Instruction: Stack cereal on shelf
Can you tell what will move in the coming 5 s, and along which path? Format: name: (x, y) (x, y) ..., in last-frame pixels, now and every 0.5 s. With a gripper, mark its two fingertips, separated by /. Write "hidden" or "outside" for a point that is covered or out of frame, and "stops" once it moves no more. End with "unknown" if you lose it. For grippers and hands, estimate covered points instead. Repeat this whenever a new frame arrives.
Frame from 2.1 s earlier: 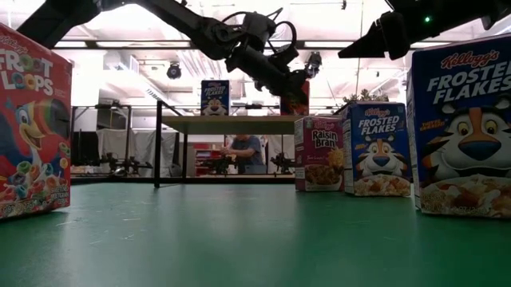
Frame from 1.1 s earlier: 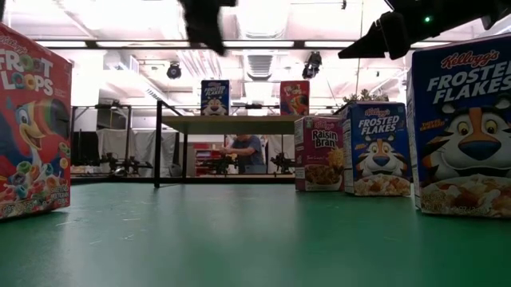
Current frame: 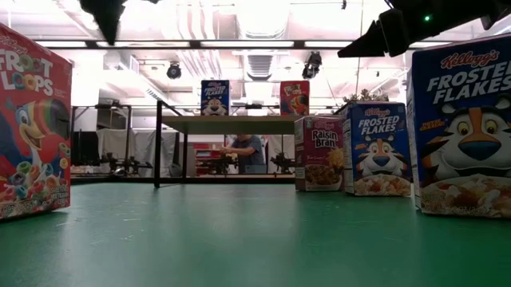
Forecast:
purple Raisin Bran box: hidden hidden hidden hidden hidden hidden hidden hidden (30, 14) (81, 28) (158, 22)
robot's left gripper: (109, 46)/(109, 45) outside outside outside outside outside outside outside outside (88, 3)/outside outside

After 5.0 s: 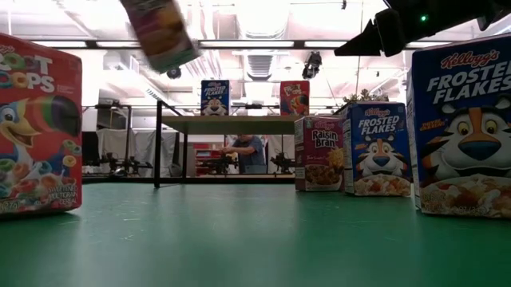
purple Raisin Bran box: (158, 22) (221, 29) (234, 71) (239, 88) (241, 88) (240, 90) (240, 90) (240, 90) (243, 91) (248, 93) (248, 93)
robot's left gripper: outside (211, 8)/(210, 3) (233, 53)/(233, 52) (234, 72)/(235, 71) (237, 71)/(238, 69) (240, 70)/(241, 68) (237, 61)/(237, 59) (238, 59)/(238, 59) (244, 70)/(244, 70) (247, 68)/(247, 68) (254, 47)/(254, 47)

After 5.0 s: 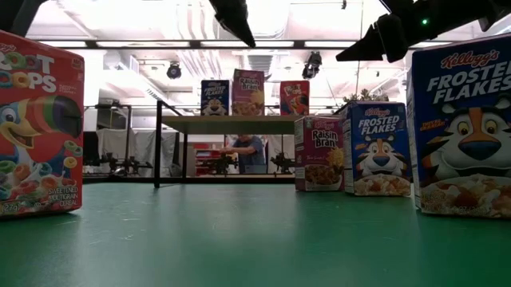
robot's left gripper: (254, 47)/(254, 47) (244, 100)/(244, 100) (248, 100)/(248, 100) (251, 90)/(251, 90) (257, 51)/(257, 51) (254, 76)/(254, 76) (263, 78)/(263, 78) (257, 73)/(257, 73) (262, 61)/(262, 61) (257, 89)/(257, 89) (256, 90)/(256, 90)

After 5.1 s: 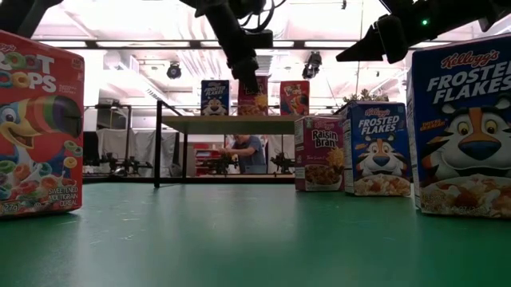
robot's left gripper: (257, 90)/(257, 90) (259, 88)/(259, 88) (253, 98)/(253, 98) (254, 98)/(254, 98) (253, 100)/(253, 100) (258, 94)/(258, 94) (251, 84)/(251, 84) (249, 101)/(249, 101) (248, 109)/(248, 109) (254, 106)/(254, 106) (258, 109)/(258, 109)

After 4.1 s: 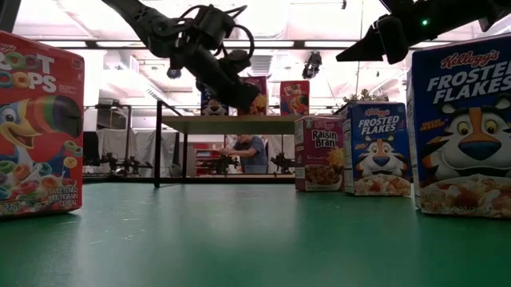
robot's left gripper: (248, 108)/(248, 108) (254, 106)/(254, 106) (259, 105)/(259, 105) (258, 107)/(258, 107) (257, 107)/(257, 107) (256, 107)/(256, 107) (257, 108)/(257, 108) (260, 105)/(260, 105) (251, 48)/(251, 48) (232, 49)/(232, 49) (241, 76)/(241, 76)

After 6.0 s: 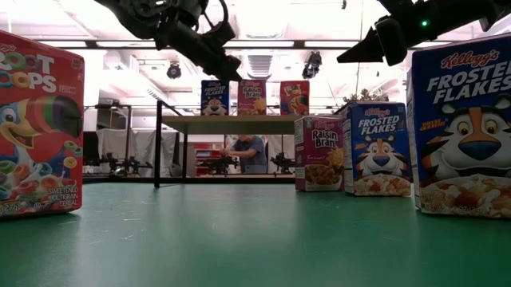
blue Frosted Flakes box: (377, 149) (377, 149) (377, 149) (377, 149) (377, 149) (377, 149) (377, 149) (377, 149) (374, 139) (336, 114) (290, 86)
robot's left gripper: (241, 78)/(241, 78) (241, 77)/(241, 77) (243, 30)/(243, 30) outside outside outside outside outside outside outside outside
robot's right gripper: (336, 60)/(336, 60) (336, 60)/(336, 60) (336, 60)/(336, 60) (337, 45)/(337, 45) (342, 55)/(342, 55) (360, 76)/(360, 77) (377, 96)/(371, 103) (385, 120)/(377, 123) (383, 117)/(378, 120) (359, 44)/(358, 53) (298, 30)/(301, 36)

